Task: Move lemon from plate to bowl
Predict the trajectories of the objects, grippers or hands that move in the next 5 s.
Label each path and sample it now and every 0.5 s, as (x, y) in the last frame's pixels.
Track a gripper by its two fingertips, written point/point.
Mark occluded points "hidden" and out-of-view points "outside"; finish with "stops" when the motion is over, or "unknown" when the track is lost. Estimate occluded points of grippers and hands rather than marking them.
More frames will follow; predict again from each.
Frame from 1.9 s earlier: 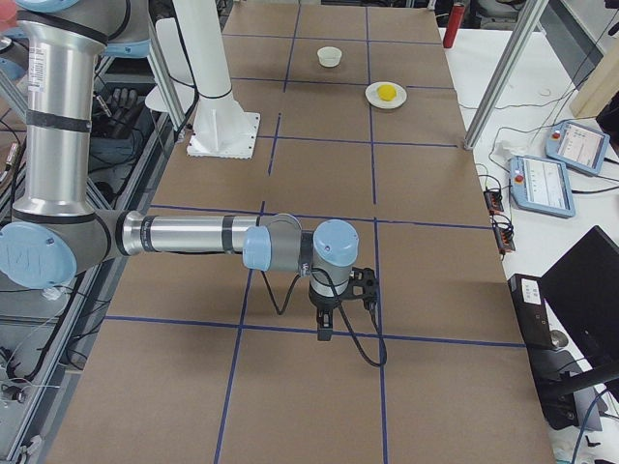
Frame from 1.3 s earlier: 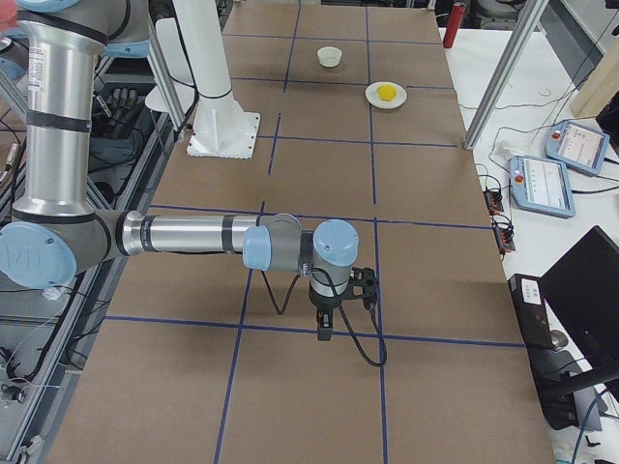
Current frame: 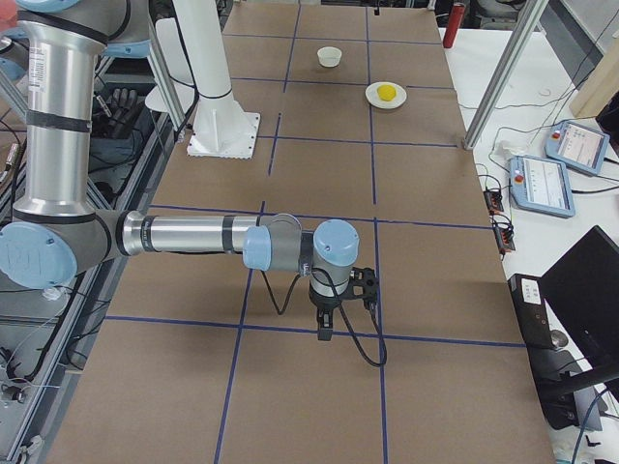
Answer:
yellow lemon: (387, 92) (387, 92) (387, 92) (387, 92) (387, 92) (388, 91) (389, 91) (384, 75) (379, 60) (372, 46) (355, 44)
robot's left gripper: (385, 10)/(376, 19) (394, 44)/(385, 53) (395, 71)/(387, 80) (388, 84)/(380, 93) (386, 89)/(378, 98) (387, 92)/(380, 100) (388, 92)/(382, 98) (390, 76)/(389, 83) (386, 64)/(392, 70) (364, 46)/(370, 52) (347, 36)/(350, 42)

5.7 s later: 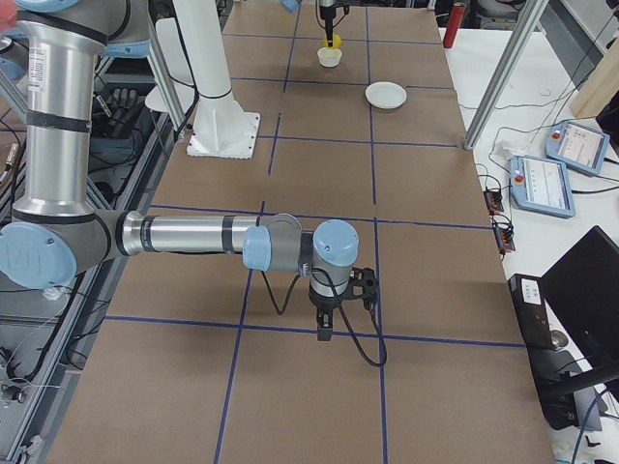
yellow lemon: (332, 42) (329, 47) (329, 50) stops
robot's left gripper: (328, 46)/(328, 52) (326, 49)/(326, 55) (327, 50)/(327, 57) (328, 47)/(328, 56) (330, 32)/(327, 40) (332, 5)/(328, 15) outside/(324, 0) stops

